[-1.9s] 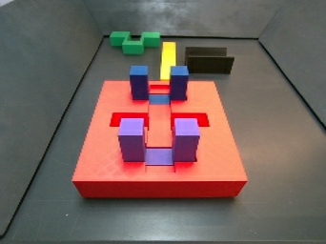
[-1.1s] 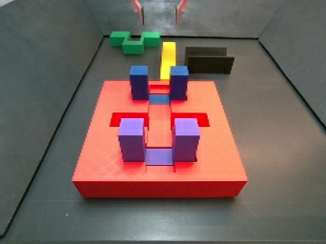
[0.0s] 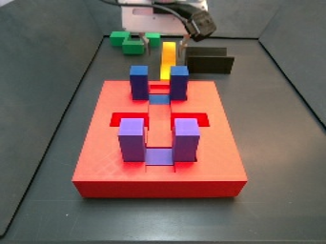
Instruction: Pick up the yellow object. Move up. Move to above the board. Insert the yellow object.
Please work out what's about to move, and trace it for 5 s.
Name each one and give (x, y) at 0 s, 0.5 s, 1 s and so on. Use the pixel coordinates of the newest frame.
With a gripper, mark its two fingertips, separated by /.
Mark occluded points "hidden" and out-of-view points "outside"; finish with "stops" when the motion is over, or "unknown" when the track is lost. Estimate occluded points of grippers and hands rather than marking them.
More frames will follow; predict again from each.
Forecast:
yellow rectangular bar: (168, 62) (168, 62) (168, 62) (168, 62) (167, 63) (167, 63) (167, 63) (167, 63) (159, 63) stops
gripper: (179, 56)/(150, 55) (178, 61)/(149, 60) (177, 62)/(148, 61) (177, 66)/(147, 65) (175, 70)/(146, 68) (175, 69)/(146, 68) (174, 69)/(145, 68) (175, 71)/(145, 69) (169, 69)/(151, 68) (167, 68)/(154, 68) (167, 68)/(154, 67)

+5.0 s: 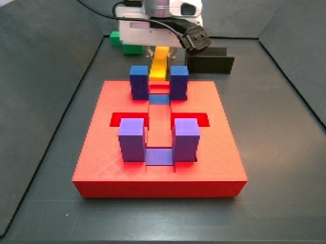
yellow rectangular bar: (160, 62) (162, 61) (162, 41) hidden hidden hidden hidden (153, 1) (155, 34) (157, 72) (159, 91)
gripper: (167, 68)/(154, 67) (168, 68)/(155, 67) (169, 52)/(155, 51) outside outside outside outside outside (173, 25)/(144, 24) (171, 73)/(146, 72) (171, 88)/(147, 87)

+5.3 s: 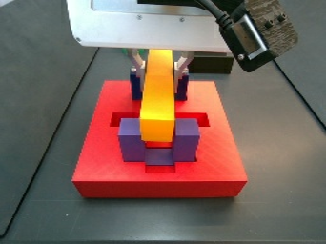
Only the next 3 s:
yellow rectangular bar: (158, 92) (161, 97) (163, 102) (164, 107) (164, 113) (163, 119) (162, 124)
gripper: (171, 89)/(147, 88) (170, 90)/(145, 89) (172, 95)/(148, 95) (173, 104)/(150, 103) (170, 114)/(147, 113) (169, 119)/(147, 118) (171, 122)/(150, 120)

